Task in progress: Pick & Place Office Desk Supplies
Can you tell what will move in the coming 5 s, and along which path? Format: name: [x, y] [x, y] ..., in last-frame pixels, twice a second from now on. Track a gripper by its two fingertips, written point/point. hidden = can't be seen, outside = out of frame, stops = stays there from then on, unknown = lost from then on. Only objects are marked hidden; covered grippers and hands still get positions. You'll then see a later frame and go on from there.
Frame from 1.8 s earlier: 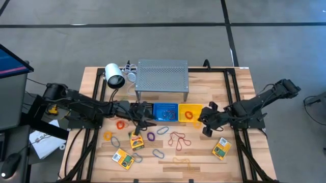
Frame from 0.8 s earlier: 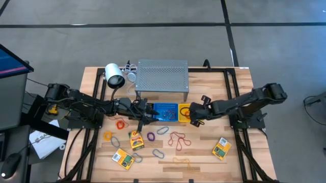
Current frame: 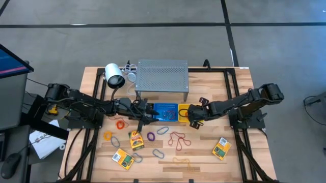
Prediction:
robot's right gripper: [193, 113]/[193, 111] [192, 112]/[192, 110] [189, 113]/[189, 111] [179, 120]/[179, 118] [178, 126]/[179, 122] [175, 130]/[175, 120] [172, 137]/[169, 126] [175, 146]/[169, 133] [183, 139]/[177, 125] [205, 143]/[197, 131] [206, 156]/[202, 146]

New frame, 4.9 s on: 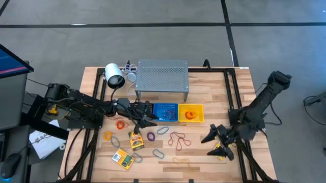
robot's left gripper: [159, 120]/[157, 125] [159, 120]/[157, 126] [159, 122]/[156, 128] [158, 127]/[155, 133] stops
robot's right gripper: [207, 155]/[202, 143] [207, 161]/[208, 152] [211, 159]/[216, 148] [211, 161]/[218, 151] [212, 162]/[219, 152] [212, 160]/[219, 151] [213, 159]/[220, 150] [215, 156]/[221, 149] [215, 157]/[221, 149] [215, 157]/[219, 151] [217, 156]/[219, 153]

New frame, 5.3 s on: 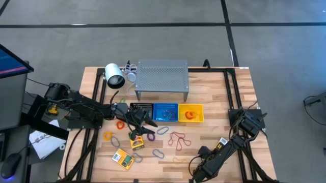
yellow crayon box: [222, 148] [222, 148] [221, 148] [220, 147] [219, 148] [214, 149] [209, 149] hidden [189, 132] [185, 128] [183, 127]
robot's left gripper: [157, 127]/[155, 133] [157, 127]/[155, 133] [157, 127]/[155, 133] [157, 128]/[155, 134] [157, 128]/[155, 134] [157, 128]/[155, 134] [157, 128]/[155, 134] [157, 131]/[154, 137] [165, 131]/[162, 138] [174, 126]/[172, 134] [175, 126]/[173, 134]
robot's right gripper: [216, 157]/[218, 154] [216, 156]/[218, 154] [217, 156]/[218, 155] [218, 155]/[218, 155] [218, 154]/[219, 154] [216, 154]/[216, 154] [211, 146]/[211, 146] [207, 137]/[207, 137] [191, 131]/[191, 131] [188, 129]/[188, 129] [185, 130]/[185, 130]

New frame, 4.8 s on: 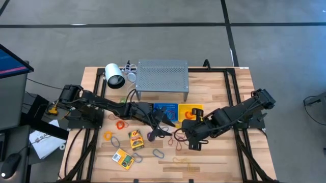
yellow crayon box: [184, 128] [182, 126] [181, 125] [180, 126] [179, 128] [178, 127] [177, 126] [176, 125] [175, 124] [168, 121] [154, 117]
robot's left gripper: [175, 127]/[172, 135] [176, 123]/[174, 131] [176, 119]/[175, 128] [176, 117]/[175, 125] [176, 121]/[174, 130] [175, 127]/[174, 132] [174, 129]/[174, 130] [174, 129]/[174, 130] [174, 127]/[174, 128] [165, 122]/[165, 123] [149, 117]/[148, 118]
robot's right gripper: [186, 129]/[186, 129] [185, 130]/[185, 130] [184, 130]/[184, 129] [183, 129]/[183, 129] [184, 129]/[184, 129] [183, 125]/[183, 125] [183, 125]/[183, 125] [182, 126]/[182, 124] [183, 126]/[184, 116] [196, 119]/[198, 107] [204, 138]/[202, 126]

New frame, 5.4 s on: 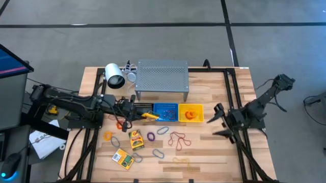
yellow crayon box: [150, 116] [148, 108] [145, 109] [143, 111] [142, 112] stops
robot's left gripper: [147, 116]/[147, 117] [146, 108]/[146, 109] [144, 109]/[144, 110] [142, 111]/[142, 112] [141, 110]/[142, 113] [142, 107]/[143, 112] [137, 106]/[138, 111] [125, 107]/[127, 112] [124, 103]/[127, 107] [120, 101]/[123, 104] [118, 99]/[122, 101]
robot's right gripper: [213, 133]/[208, 123] [204, 124]/[200, 114] [203, 121]/[199, 112] [202, 121]/[199, 112] [202, 122]/[199, 112] [202, 122]/[199, 112] [201, 118]/[198, 109] stops

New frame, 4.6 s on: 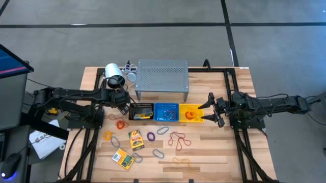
robot's left gripper: [119, 100]/[123, 103] [117, 100]/[121, 102] [119, 101]/[123, 103] [118, 101]/[122, 102] [118, 101]/[122, 103] [121, 102]/[124, 104] [122, 104]/[123, 104] [120, 103]/[120, 104] [120, 101]/[120, 101] [132, 100]/[132, 100] [148, 107]/[148, 108]
robot's right gripper: [200, 117]/[198, 108] [200, 117]/[198, 108] [200, 117]/[198, 109] [200, 117]/[198, 109] [200, 117]/[198, 109] [200, 117]/[198, 109] [200, 117]/[198, 109] [200, 117]/[198, 109] [200, 117]/[198, 108] [198, 113]/[196, 104] [187, 114]/[185, 106]

